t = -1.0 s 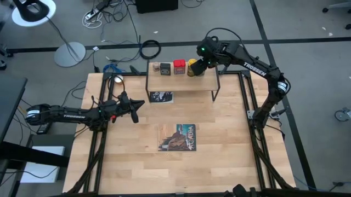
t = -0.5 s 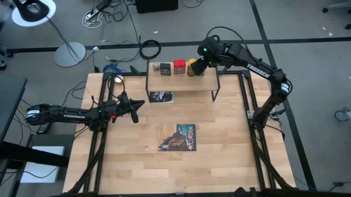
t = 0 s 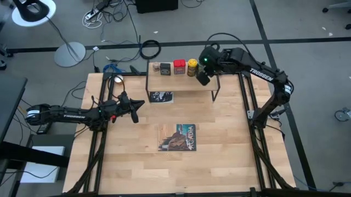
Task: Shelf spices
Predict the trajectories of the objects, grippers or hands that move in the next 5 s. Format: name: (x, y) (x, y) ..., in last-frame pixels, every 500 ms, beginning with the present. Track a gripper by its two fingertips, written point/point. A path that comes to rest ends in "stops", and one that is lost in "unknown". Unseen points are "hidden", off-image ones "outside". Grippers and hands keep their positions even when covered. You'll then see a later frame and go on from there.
robot's left gripper: (145, 101)/(145, 102) (145, 101)/(145, 102) (145, 101)/(145, 102) (145, 101)/(146, 102) (145, 99)/(145, 100) (145, 101)/(145, 102) (142, 99)/(143, 100) (138, 101)/(138, 101) stops
robot's right gripper: (206, 70)/(207, 70) (209, 72)/(209, 72) (184, 76)/(184, 76) (230, 75)/(230, 75) (229, 103)/(229, 103) (220, 120)/(220, 120) (219, 117)/(219, 117) stops

